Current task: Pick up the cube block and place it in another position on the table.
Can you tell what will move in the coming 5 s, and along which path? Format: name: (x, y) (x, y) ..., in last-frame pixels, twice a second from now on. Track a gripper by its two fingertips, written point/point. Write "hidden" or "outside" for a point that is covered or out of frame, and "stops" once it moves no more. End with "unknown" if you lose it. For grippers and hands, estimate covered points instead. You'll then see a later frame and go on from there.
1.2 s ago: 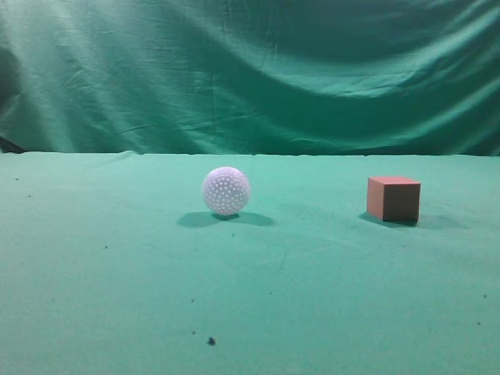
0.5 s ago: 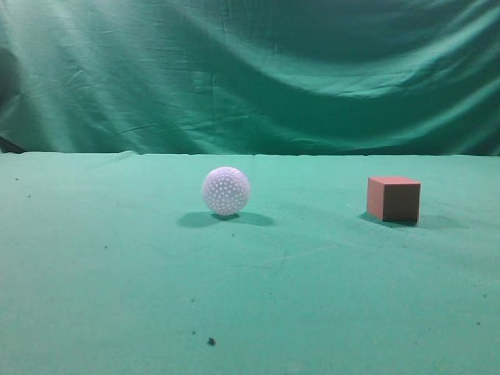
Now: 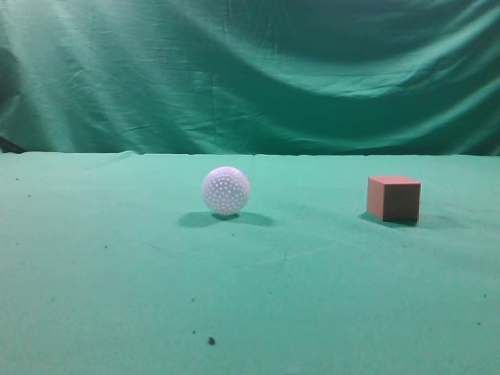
red cube block: (393, 198) (393, 198) (393, 198) (393, 198) (393, 198) (385, 198) (382, 141) (394, 151) (394, 165) (391, 172) (391, 172)
black robot gripper: outside outside outside (417, 79)/(470, 87) (377, 135)/(448, 140) (352, 195)/(415, 195) (365, 148)/(404, 147) (379, 156)/(413, 157) (396, 97)/(418, 97) (408, 37)/(420, 38) outside

